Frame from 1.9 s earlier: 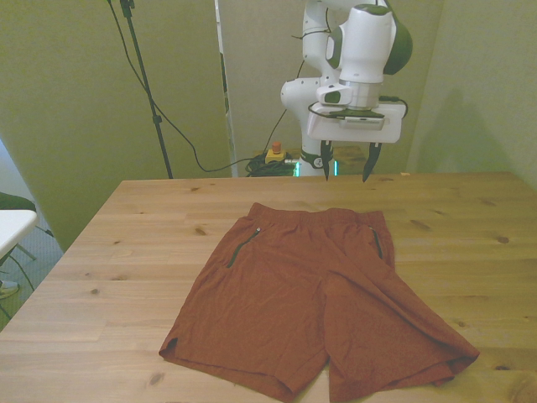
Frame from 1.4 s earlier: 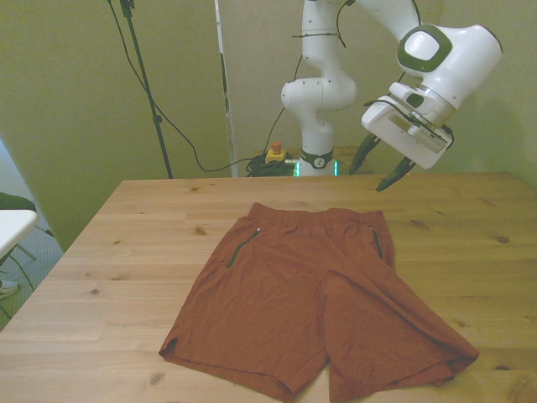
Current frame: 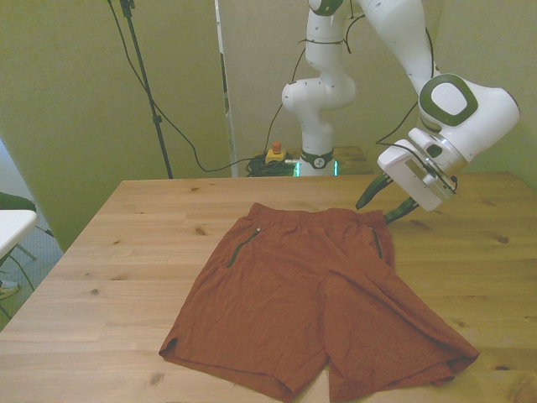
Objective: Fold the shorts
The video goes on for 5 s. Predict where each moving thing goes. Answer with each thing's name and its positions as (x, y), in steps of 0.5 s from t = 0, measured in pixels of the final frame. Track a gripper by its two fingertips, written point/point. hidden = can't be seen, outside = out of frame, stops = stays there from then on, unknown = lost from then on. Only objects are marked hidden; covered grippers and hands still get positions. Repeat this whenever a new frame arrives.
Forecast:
rust-colored shorts: (315, 307) (315, 307) (315, 307) (316, 307) (326, 300) (336, 292) (334, 290) (328, 284) (313, 280) (298, 278) (290, 274)
gripper: (361, 206)/(381, 221) (362, 207)/(382, 222) (367, 211)/(379, 219) (376, 216)/(378, 217) (394, 212)/(394, 212) (399, 209)/(399, 209) (393, 193)/(393, 193) (355, 167)/(355, 167) (311, 167)/(311, 167) (279, 179)/(279, 179) (264, 188)/(264, 188)

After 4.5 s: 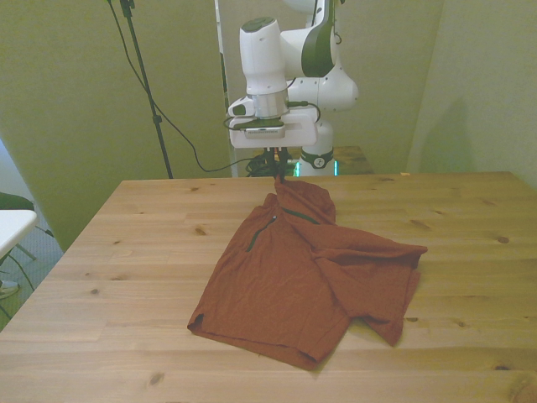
gripper: (279, 179)/(279, 179) (264, 188)/(264, 188) (258, 189)/(270, 190) (253, 186)/(276, 188) (262, 155)/(294, 160) (311, 151)/(340, 164) (355, 182)/(375, 199) (386, 214)/(403, 227) (396, 225)/(410, 237) (398, 234)/(413, 247) (380, 240)/(394, 251)

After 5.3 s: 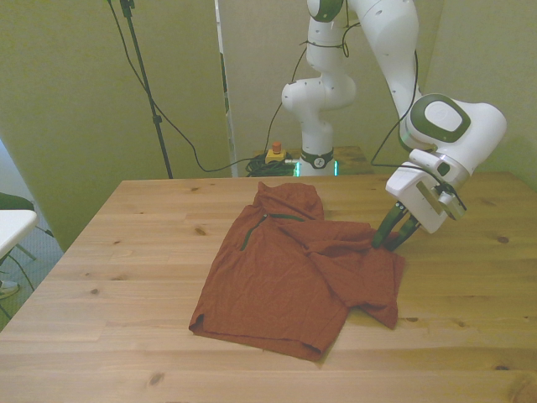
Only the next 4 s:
rust-colored shorts: (290, 274) (289, 274) (289, 273) (278, 278) (272, 281) (268, 283) (261, 285) (255, 286) (255, 286)
gripper: (376, 243)/(387, 251) (376, 249)/(380, 251) (361, 233)/(361, 233) (313, 226)/(313, 227) (272, 231)/(272, 231) (258, 249)/(258, 249) (214, 235)/(214, 235) (188, 225)/(203, 233) (284, 199)/(319, 206)

